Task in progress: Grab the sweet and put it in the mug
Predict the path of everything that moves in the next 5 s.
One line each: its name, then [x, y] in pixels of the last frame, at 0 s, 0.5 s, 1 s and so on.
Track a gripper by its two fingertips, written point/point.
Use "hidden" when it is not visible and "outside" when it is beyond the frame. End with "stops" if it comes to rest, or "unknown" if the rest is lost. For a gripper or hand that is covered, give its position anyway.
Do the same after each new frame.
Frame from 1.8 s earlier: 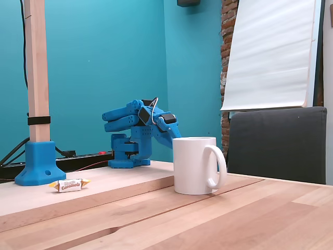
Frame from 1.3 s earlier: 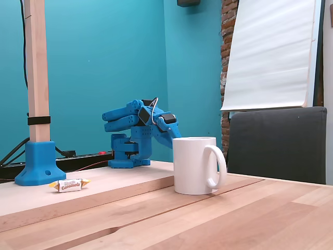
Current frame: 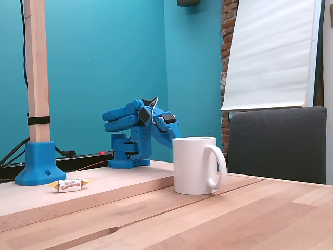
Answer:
blue robot gripper: [184, 149]/[182, 152] [184, 139]/[182, 141] [183, 128]/[182, 131] [175, 121]/[174, 123] [158, 122]/[158, 123] [142, 123]/[141, 123] [134, 124]/[134, 125] [128, 126]/[128, 127] [107, 123]/[108, 124] [83, 118]/[84, 120] [78, 126]/[79, 127]

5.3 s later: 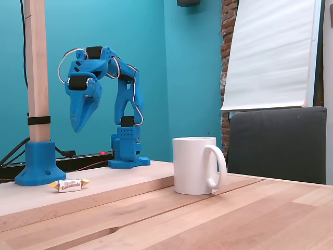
blue robot gripper: [75, 131]/[77, 132] [85, 139]/[87, 141] [85, 141]/[87, 143] [85, 143]/[87, 144] [83, 144]/[85, 145] [78, 143]/[82, 146] [71, 138]/[81, 146] [72, 145]/[85, 152] [75, 163]/[86, 165] [86, 155]/[93, 154] [85, 159]/[90, 157]

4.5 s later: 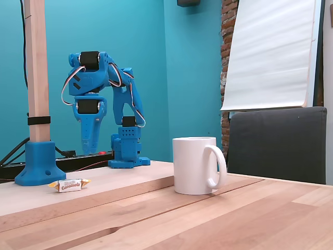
wrapped caramel sweet: [70, 185] [70, 185] [70, 185] [70, 185] [70, 185] [70, 185] [70, 185] [70, 185] [70, 185] [70, 185] [66, 167]
blue robot gripper: [86, 155]/[93, 153] [85, 160]/[90, 157] [83, 165]/[87, 162] [82, 170]/[83, 166] [79, 173]/[81, 169] [78, 172]/[80, 168] [71, 179]/[73, 174] [73, 185]/[74, 181] [79, 193]/[80, 187] [79, 193]/[80, 187] [75, 172]/[76, 168]

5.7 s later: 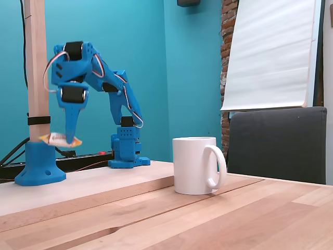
wrapped caramel sweet: [60, 140] [93, 122] [125, 104] [151, 105] [167, 116] [180, 127] hidden hidden hidden hidden hidden
blue robot gripper: [69, 143]/[71, 140] [102, 124]/[102, 122] [135, 104]/[133, 104] [161, 105]/[158, 105] [179, 118]/[173, 117] [192, 128]/[185, 127] [201, 119]/[186, 129] [204, 114]/[187, 130] [188, 124]/[185, 126] [183, 133]/[180, 135] [178, 142]/[176, 144]

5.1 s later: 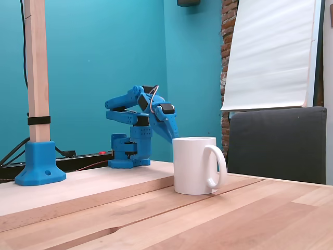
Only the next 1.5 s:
blue robot gripper: [177, 144]/[175, 145] [184, 148]/[181, 150] [186, 146]/[183, 148] [186, 146]/[183, 148]

